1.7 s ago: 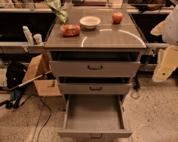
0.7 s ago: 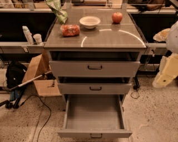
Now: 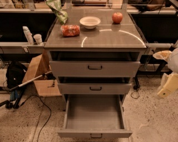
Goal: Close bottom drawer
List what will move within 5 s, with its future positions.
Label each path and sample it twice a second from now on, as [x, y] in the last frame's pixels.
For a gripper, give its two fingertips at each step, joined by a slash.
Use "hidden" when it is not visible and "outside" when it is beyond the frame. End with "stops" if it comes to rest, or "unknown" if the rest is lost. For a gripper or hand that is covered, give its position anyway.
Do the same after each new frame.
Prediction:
robot gripper with yellow fingers: [153, 56]/[157, 98] [150, 64]/[152, 102] [146, 72]/[147, 106] [145, 78]/[146, 111] [147, 86]/[145, 117] [147, 93]/[144, 122] [146, 100]/[141, 125] [143, 108]/[140, 125] [139, 116]/[139, 120] [139, 117]/[139, 120] [139, 118]/[139, 121]

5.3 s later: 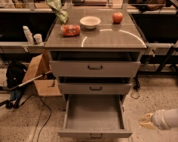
robot gripper with yellow fingers: [139, 120]/[139, 123] [138, 124]/[138, 127] [135, 127]/[136, 130] [133, 130]/[133, 132] [132, 131]/[133, 134] [129, 133]/[130, 135] [125, 135]/[126, 137] [123, 135]/[124, 137] [121, 135]/[122, 137] [119, 135]/[120, 137] [118, 136]/[118, 138]

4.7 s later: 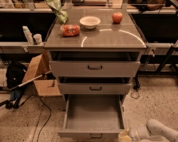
grey drawer with black handle: [95, 116] [95, 116] [95, 116] [95, 116] [95, 115] [95, 113] [95, 113] [95, 111] [95, 109] [94, 106] [94, 106]
robot gripper with yellow fingers: [118, 135]/[119, 137] [117, 136]/[118, 138] [116, 136]/[117, 139] [114, 136]/[115, 138] [112, 135]/[113, 137] [111, 132]/[112, 134] [112, 131]/[112, 133] [112, 128]/[113, 130] [114, 122]/[115, 124] [118, 117]/[118, 119] [118, 116]/[118, 117]

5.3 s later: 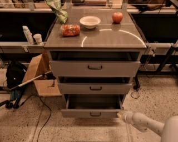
grey drawer with black handle: [94, 104] [94, 103] [94, 102] [94, 102] [94, 102] [94, 102] [94, 102] [94, 102] [94, 100] stops
robot gripper with yellow fingers: [117, 113]/[118, 115] [118, 109]/[118, 111] [118, 106]/[118, 107] [118, 105]/[118, 107] [119, 107]/[120, 108] [119, 111]/[119, 113] [117, 113]/[117, 114] [116, 110]/[117, 112] [116, 106]/[117, 108] [117, 106]/[117, 108] [118, 106]/[115, 109]

